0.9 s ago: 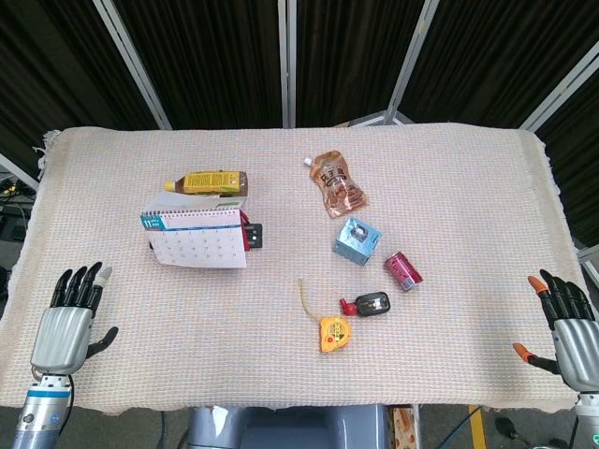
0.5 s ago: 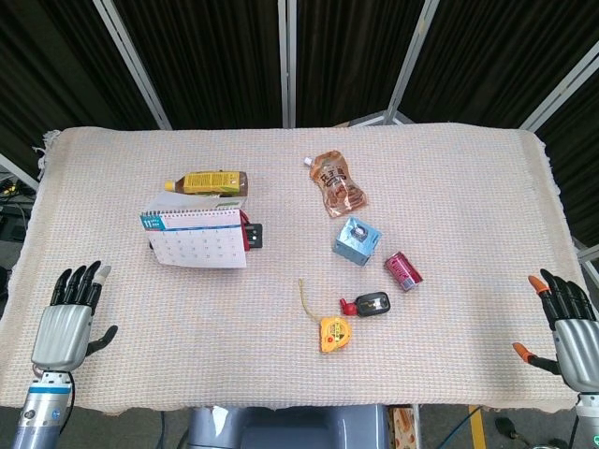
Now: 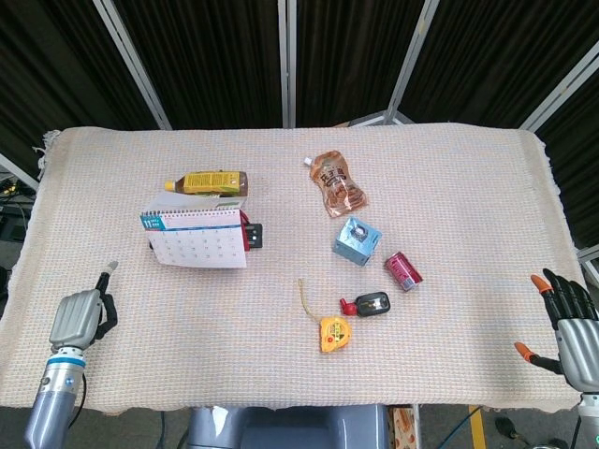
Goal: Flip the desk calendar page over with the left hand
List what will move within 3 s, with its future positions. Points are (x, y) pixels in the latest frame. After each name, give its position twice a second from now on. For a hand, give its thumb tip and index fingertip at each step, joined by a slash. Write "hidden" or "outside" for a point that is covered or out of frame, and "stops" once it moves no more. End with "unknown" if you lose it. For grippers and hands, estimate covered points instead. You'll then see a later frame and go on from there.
white desk calendar page: (197, 239) (197, 239) (197, 239) (198, 241) (197, 238) (188, 217) (192, 194)
left robot hand: (109, 297)/(114, 263) (132, 287)/(140, 257) (146, 282)/(153, 253) (159, 274)/(167, 247) (163, 271)/(176, 249) (163, 255)/(177, 244) (158, 246)/(164, 213)

